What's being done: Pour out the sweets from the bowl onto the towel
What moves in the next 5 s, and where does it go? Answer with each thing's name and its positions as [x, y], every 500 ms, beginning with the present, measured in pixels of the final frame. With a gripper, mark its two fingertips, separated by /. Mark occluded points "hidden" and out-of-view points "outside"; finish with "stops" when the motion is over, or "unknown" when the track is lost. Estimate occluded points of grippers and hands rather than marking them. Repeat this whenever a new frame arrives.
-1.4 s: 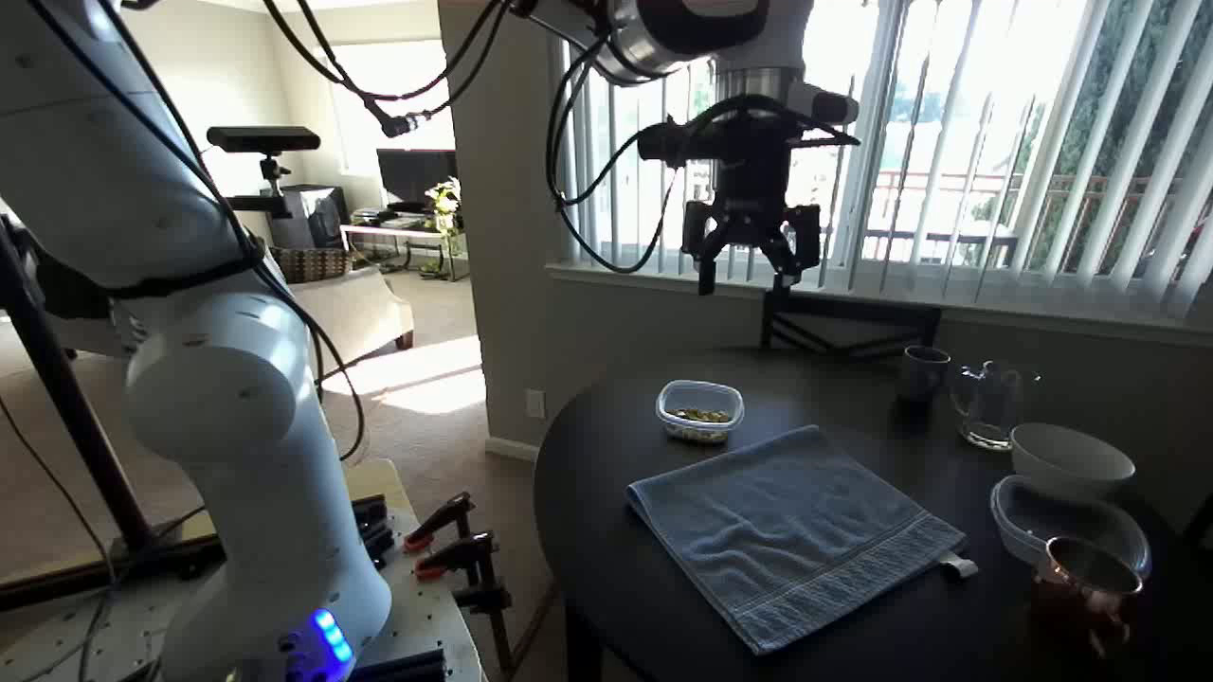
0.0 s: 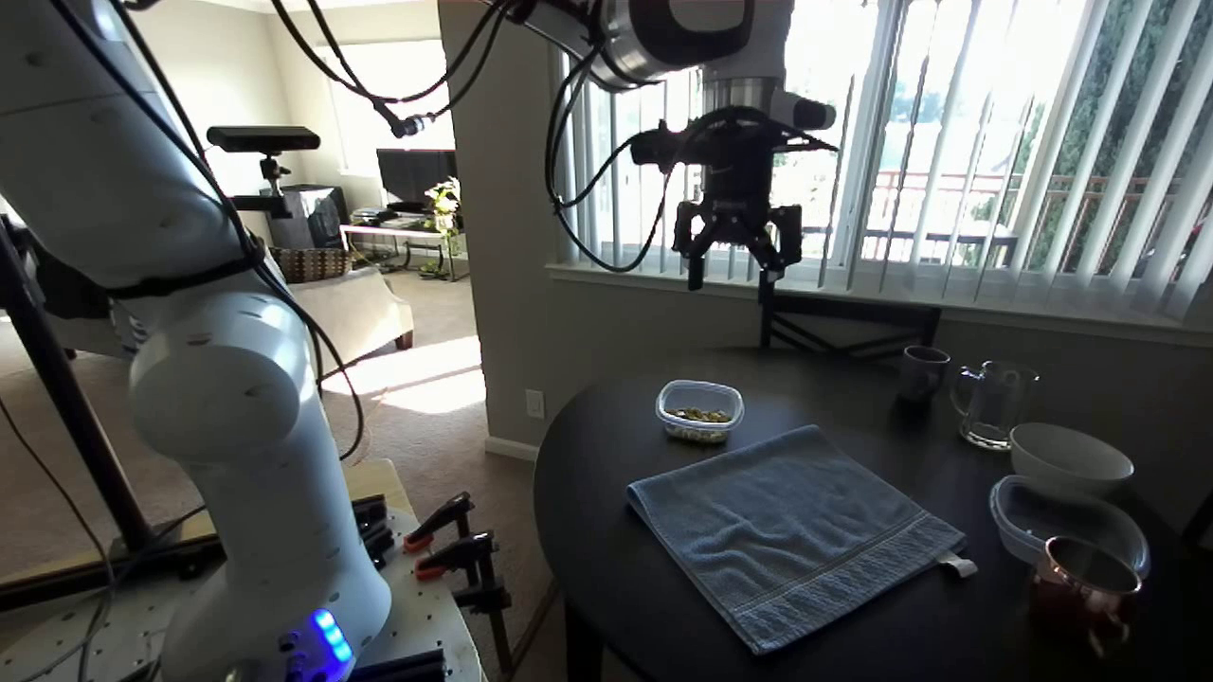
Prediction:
clear plastic bowl: [699, 411] [699, 411] [699, 411] [699, 411] [699, 411] [699, 411] [699, 411] [699, 411] [699, 411] [720, 399] [744, 386]
gold wrapped sweets: [699, 421] [699, 421] [699, 421] [699, 421] [699, 421] [699, 421] [699, 421] [699, 421] [699, 421] [720, 411] [743, 400]
gripper: [765, 305]/[701, 293] [696, 309]/[653, 297] [701, 343]/[668, 326] [698, 340]/[676, 320] [691, 353]/[684, 332] [693, 366]/[699, 348] [711, 385]/[720, 366] [692, 397]/[702, 381] [696, 398]/[701, 389] [704, 393]/[705, 391] [735, 363]/[736, 362]

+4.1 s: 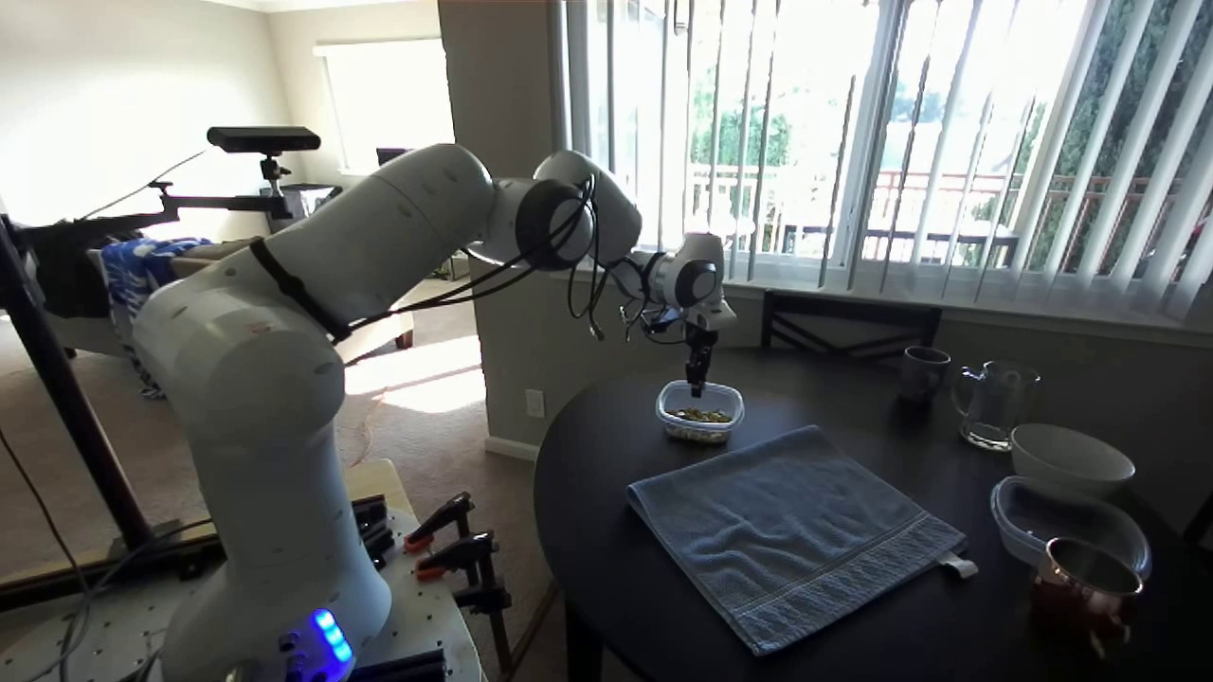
clear plastic bowl: [699, 411] [723, 398] [747, 384] [772, 372] [803, 380] [827, 401] [844, 411] [859, 414] [874, 412] [889, 408] [904, 404]
gold wrapped sweets: [699, 421] [723, 410] [746, 399] [770, 389] [802, 396] [825, 416] [839, 429] [851, 436] [840, 456] [824, 479] [807, 502]
gripper: [697, 397]/[701, 390] [705, 391]/[706, 389] [742, 358]/[744, 356] [778, 342]/[779, 340] [813, 344]/[815, 341] [835, 364]/[837, 361] [864, 371]/[866, 368] [858, 363]/[860, 360] [869, 402]/[872, 399] [871, 398]/[873, 395] [878, 368]/[879, 365]

